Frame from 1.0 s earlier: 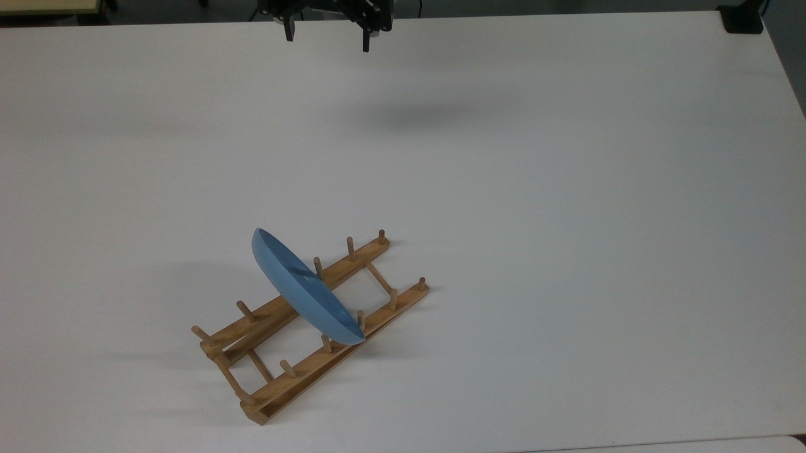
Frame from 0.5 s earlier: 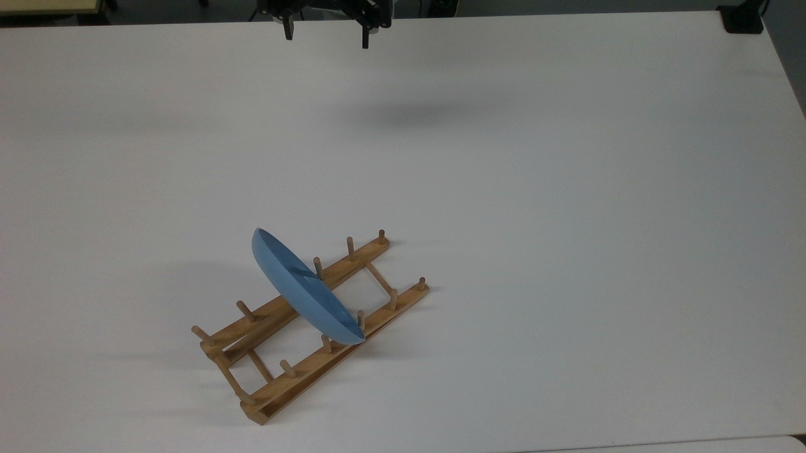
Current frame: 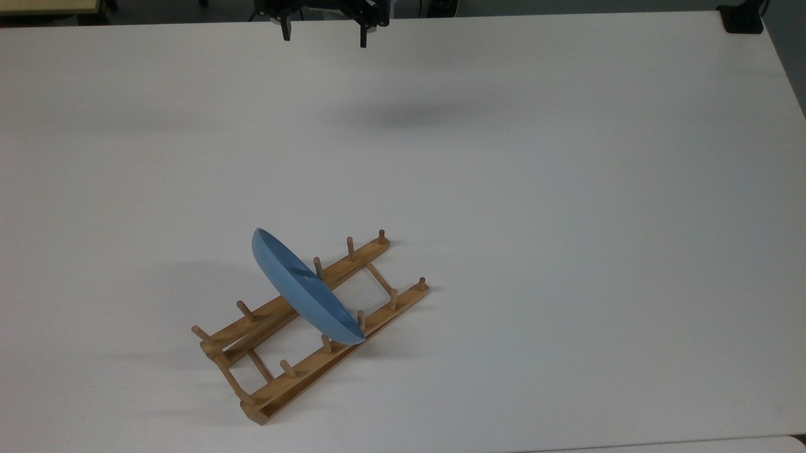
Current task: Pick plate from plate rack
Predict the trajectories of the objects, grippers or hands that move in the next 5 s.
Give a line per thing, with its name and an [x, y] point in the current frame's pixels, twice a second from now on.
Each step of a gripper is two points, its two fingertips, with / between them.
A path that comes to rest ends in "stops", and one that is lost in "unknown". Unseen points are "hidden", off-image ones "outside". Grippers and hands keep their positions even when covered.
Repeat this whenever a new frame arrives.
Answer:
blue plate: [306, 288] [306, 288] [306, 288] [306, 288] [305, 288] [302, 287] [295, 280] [281, 243] [308, 221] [378, 179] [403, 132]
gripper: [292, 37]/[361, 43] [271, 75]/[344, 79] [236, 160]/[297, 167] [230, 213]/[266, 219] [235, 230]/[261, 235] [245, 232]/[254, 234] [239, 232]/[243, 232] [203, 192]/[207, 193] [226, 168]/[230, 170] [304, 144]/[308, 144] [338, 129]/[341, 128]

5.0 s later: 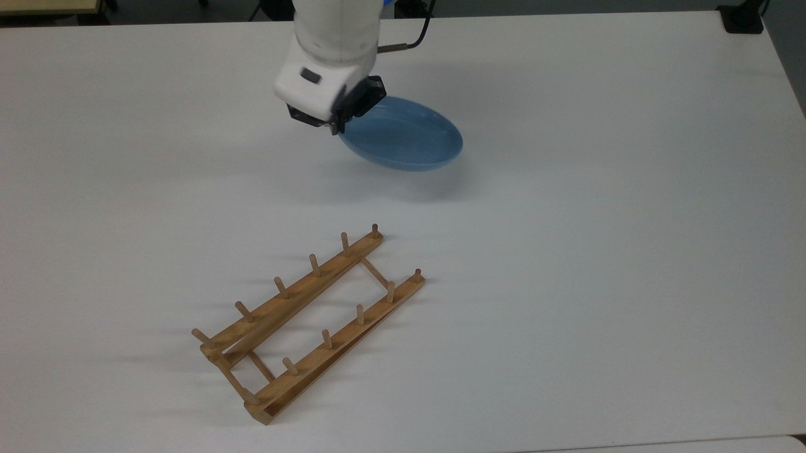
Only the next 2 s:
blue plate: [401, 133] [426, 121] [432, 121] stops
gripper: [335, 130]/[338, 129] [373, 130]/[375, 129] [381, 144]/[386, 141] [350, 141]/[393, 126] [312, 57]/[379, 60]

